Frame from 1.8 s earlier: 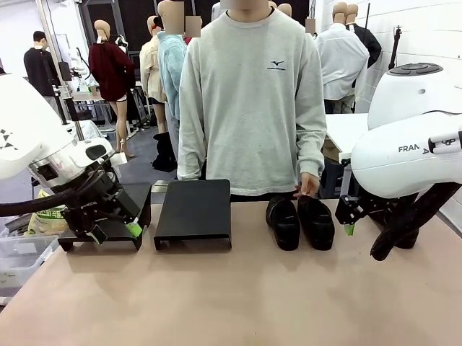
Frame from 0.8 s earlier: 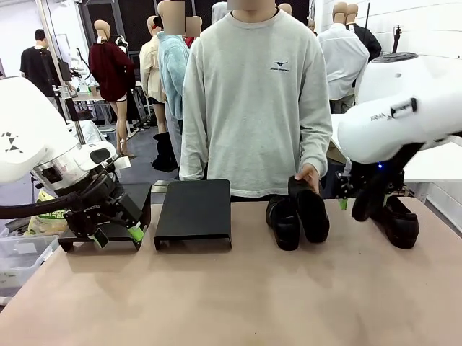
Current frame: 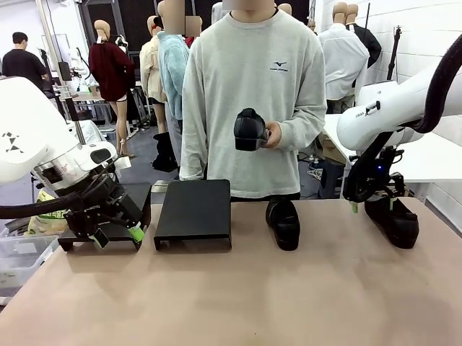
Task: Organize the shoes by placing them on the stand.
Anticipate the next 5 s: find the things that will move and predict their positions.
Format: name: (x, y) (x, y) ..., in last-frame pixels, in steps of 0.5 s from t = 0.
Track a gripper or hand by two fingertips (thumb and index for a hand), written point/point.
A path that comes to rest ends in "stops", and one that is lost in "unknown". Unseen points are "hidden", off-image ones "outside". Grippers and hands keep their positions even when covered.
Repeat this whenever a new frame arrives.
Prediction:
black leather shoe: (392, 220) (392, 220) (392, 220) (392, 220) (392, 220) (392, 220) (392, 218) (391, 214) (390, 211) (402, 215) (417, 221)
black leather shoe: (250, 130) (249, 132) (248, 134) (247, 136) (248, 137) (249, 138) (250, 140) (251, 144) (253, 147) (257, 149) (262, 151)
wooden shoe brush: hidden hidden hidden hidden hidden hidden (247, 108) (248, 114) (248, 120) (241, 121) (232, 122)
hand on the left: outside outside outside outside outside outside (242, 108)/(261, 97) (243, 114)/(263, 104) (244, 120)/(264, 110) (241, 115)/(249, 112) (237, 107)/(231, 112)
hand on the right: (266, 126)/(258, 145) (264, 126)/(257, 145) (262, 127)/(255, 146) (260, 127)/(254, 146) (263, 129)/(255, 147) (266, 130)/(257, 148) (268, 131)/(259, 149) (269, 132)/(262, 149) (270, 132)/(264, 149) (273, 131)/(267, 149) (276, 130)/(271, 148)
robot's right gripper: (388, 209)/(355, 211) (394, 206)/(363, 211) (395, 206)/(363, 211) (399, 208)/(368, 210) (393, 215)/(363, 216) (391, 219)/(363, 219) (384, 225)/(372, 226) (384, 225)/(382, 225) (381, 216)/(379, 216) (391, 206)/(390, 206) (401, 219)/(399, 219)

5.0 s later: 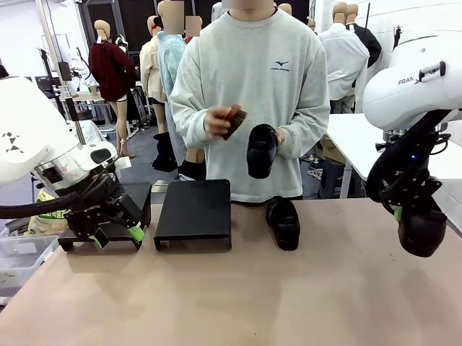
black leather shoe: (417, 221) (395, 224) (326, 249) (289, 274) (276, 284) (271, 287) (268, 288) stops
black leather shoe: (262, 151) (256, 132) (262, 123) (259, 118) (248, 113) (249, 114) (251, 115) (250, 118) (249, 117) (248, 115) (246, 114)
wooden shoe brush: (232, 122) (234, 146) (247, 110) (250, 104) (224, 105) (230, 108) (222, 123) (240, 110) (254, 101) (251, 101) (242, 100)
hand on the left: (237, 107)/(231, 112) (234, 137)/(238, 157) (251, 100)/(250, 113) (254, 93)/(251, 104) (219, 92)/(224, 108) (230, 91)/(231, 106) (218, 115)/(223, 132) (234, 99)/(245, 109) (248, 89)/(261, 92) (246, 90)/(258, 91) (238, 89)/(250, 90)
hand on the right: (276, 130)/(271, 148) (271, 120)/(269, 143) (277, 115)/(272, 133) (273, 111)/(266, 129) (266, 107)/(258, 126) (266, 108)/(259, 128) (268, 108)/(259, 129) (270, 111)/(260, 130) (272, 113)/(259, 130) (271, 113)/(255, 130) (270, 113)/(251, 131)
robot's right gripper: (401, 219)/(399, 219) (374, 222)/(372, 223) (301, 245)/(299, 245) (274, 275)/(271, 275) (261, 284)/(259, 284) (257, 292)/(255, 292) (256, 293)/(253, 294) (262, 285)/(241, 285) (272, 280)/(234, 279) (276, 281)/(236, 281) (277, 263)/(237, 263)

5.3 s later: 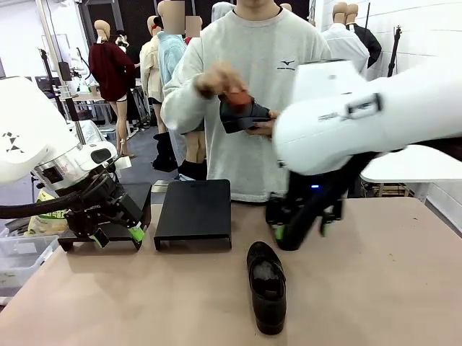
black leather shoe: (267, 288) (267, 288) (267, 288) (267, 288) (267, 288) (267, 288) (267, 288) (267, 288) (266, 288) (261, 283) (235, 245)
black leather shoe: (244, 113) (255, 102) (252, 108) (251, 108) (248, 107) (250, 107) (247, 102) (250, 107) (250, 106) (250, 106) (256, 114)
wooden shoe brush: (236, 99) (227, 125) (227, 79) (230, 78) (225, 78) (242, 129) (212, 125) (220, 132) (242, 130) (224, 134) (235, 138)
hand on the left: (232, 88)/(245, 89) (219, 122)/(225, 132) (224, 66)/(223, 74) (229, 66)/(231, 73) (221, 68)/(230, 75) (238, 124)/(246, 134) (206, 126)/(222, 133) (214, 130)/(228, 138) (232, 131)/(244, 140) (221, 133)/(232, 141) (225, 143)/(230, 151)
hand on the right: (269, 113)/(248, 131) (277, 102)/(249, 124) (273, 110)/(250, 129) (272, 109)/(249, 128) (270, 108)/(247, 128) (272, 108)/(248, 129) (269, 109)/(244, 124) (271, 110)/(249, 129) (272, 108)/(251, 128) (272, 109)/(248, 128) (275, 112)/(255, 134)
robot's left gripper: (139, 238)/(107, 243) (185, 254)/(151, 259) (224, 266)/(184, 272) (242, 266)/(203, 271) (258, 271)/(218, 277) (262, 282)/(222, 288) (271, 291)/(232, 298) (269, 299)/(240, 303) (259, 303)/(249, 304) (252, 304)/(251, 304) (226, 256)/(224, 257)
robot's right gripper: (313, 236)/(273, 237) (385, 244)/(342, 240) (390, 254)/(349, 248) stops

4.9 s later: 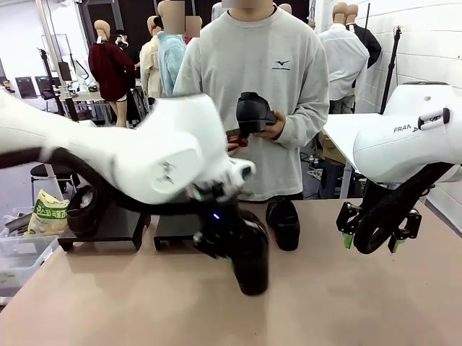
black leather shoe: (249, 252) (177, 214) (133, 193) (121, 187) (120, 189) (122, 197) (124, 199) (124, 202) stops
black leather shoe: (255, 113) (259, 117) (263, 118) (267, 124) (280, 141) (304, 177) (316, 212) (320, 221) stops
hand on the left: (231, 137)/(238, 145) (199, 166)/(197, 174) outside outside outside outside outside outside outside outside outside
hand on the right: (275, 112)/(253, 133) (277, 115)/(261, 137) (277, 119)/(255, 133) (278, 123)/(251, 132) (284, 127)/(260, 141) (296, 153)/(289, 167) (307, 189)/(316, 194) (312, 197)/(322, 201) (314, 199)/(332, 199) (305, 195)/(315, 199) (296, 197)/(303, 201)
robot's left gripper: (240, 270)/(238, 270) (156, 224)/(155, 225) (105, 205)/(103, 205) (103, 208)/(101, 208) (97, 206)/(96, 206) (107, 212)/(106, 212) (109, 214)/(108, 215) (110, 216)/(109, 216) (113, 214)/(104, 215) (118, 203)/(94, 204) (116, 189)/(84, 189)

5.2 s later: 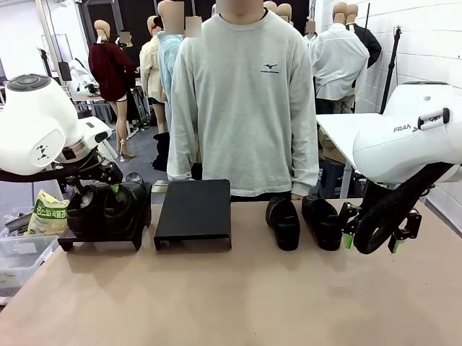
robot's left gripper: (114, 190)/(82, 190) (116, 189)/(84, 189) (122, 173)/(90, 172) (153, 181)/(119, 180) (177, 230)/(141, 229) (179, 229)/(143, 229) (179, 233)/(143, 233) stops
robot's right gripper: (390, 251)/(348, 246) (390, 251)/(348, 246) (390, 251)/(348, 246) (390, 251)/(348, 246) (389, 251)/(348, 246) (388, 249)/(346, 245) (319, 198)/(285, 204) (278, 202)/(249, 206) (277, 209)/(249, 213) (282, 217)/(253, 220) (282, 226)/(256, 229)

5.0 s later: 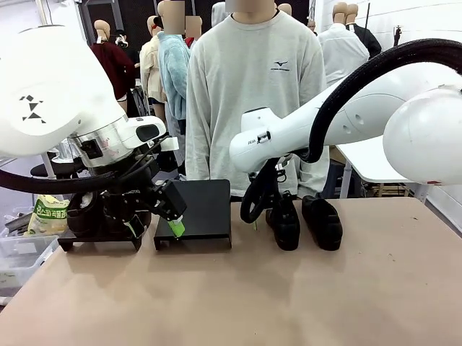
black leather shoe: (284, 223) (284, 223) (286, 220) (287, 218) (286, 222) (275, 257) (266, 279) (260, 283) (254, 287) stops
robot's right gripper: (282, 226)/(256, 229) (277, 230)/(265, 231) (275, 230)/(273, 230) (274, 221)/(272, 221) (278, 233)/(276, 233) (263, 276)/(261, 276) (252, 287)/(250, 287) (242, 289)/(241, 289) (243, 286)/(234, 287) (250, 282)/(222, 282) (249, 265)/(214, 263)

